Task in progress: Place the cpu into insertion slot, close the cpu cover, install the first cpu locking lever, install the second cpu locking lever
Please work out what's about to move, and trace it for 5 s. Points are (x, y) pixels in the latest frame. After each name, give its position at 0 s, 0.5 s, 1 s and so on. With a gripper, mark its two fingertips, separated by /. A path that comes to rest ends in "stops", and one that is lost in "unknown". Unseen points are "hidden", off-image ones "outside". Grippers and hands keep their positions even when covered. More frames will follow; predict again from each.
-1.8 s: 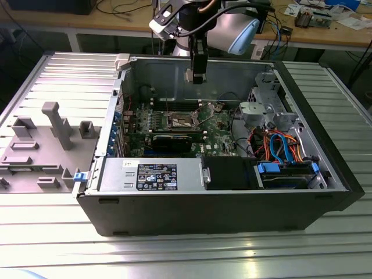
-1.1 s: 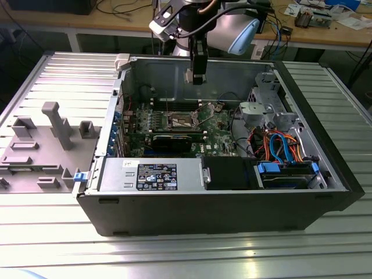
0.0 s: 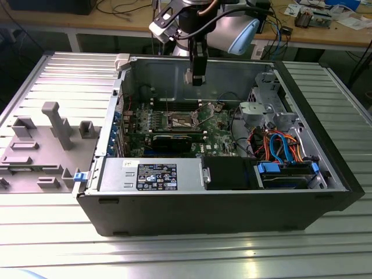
square silver CPU chip: (195, 78) (193, 79) (193, 80) (192, 81) (192, 82) (192, 83) stops
gripper: (197, 84)/(195, 73) (196, 85)/(194, 74) (194, 86)/(193, 75) (194, 87)/(193, 76) (194, 87)/(193, 76) (194, 89)/(192, 78) stops

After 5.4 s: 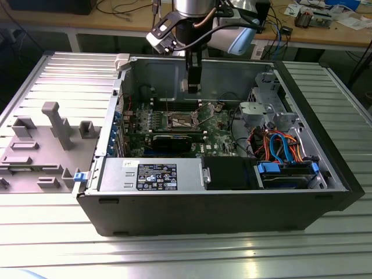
square silver CPU chip: (191, 85) (189, 88) (189, 93) (188, 95) (188, 96) stops
gripper: (192, 92)/(191, 81) (192, 94)/(191, 83) (190, 99)/(189, 88) (190, 102)/(189, 91) stops

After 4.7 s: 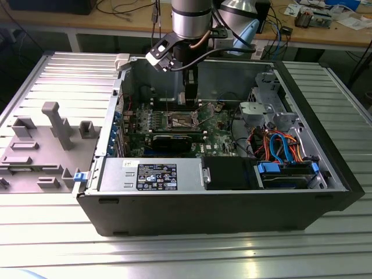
square silver CPU chip: (188, 99) (188, 99) (188, 99) (187, 100) (186, 103) (186, 106) (186, 106) stops
gripper: (190, 105)/(189, 94) (190, 105)/(189, 94) (190, 105)/(189, 94) (190, 106)/(189, 95) (189, 109)/(188, 98) (188, 112)/(188, 101) (188, 113)/(187, 101) (188, 113)/(187, 101) (188, 113)/(187, 102) (187, 116)/(186, 105) (187, 116)/(186, 105)

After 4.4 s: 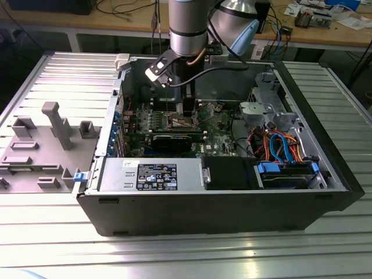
square silver CPU chip: (185, 109) (185, 109) (185, 110) (185, 110) (185, 111) (184, 112) (184, 113) (184, 114) (182, 115) stops
gripper: (187, 115)/(187, 104) (187, 116)/(186, 105) (187, 116)/(186, 105) (187, 116)/(186, 105) (187, 117)/(186, 106) (186, 119)/(185, 107) (186, 119)/(185, 108) (186, 120)/(184, 109) (184, 122)/(183, 111) (184, 124)/(183, 112) (183, 125)/(182, 114)

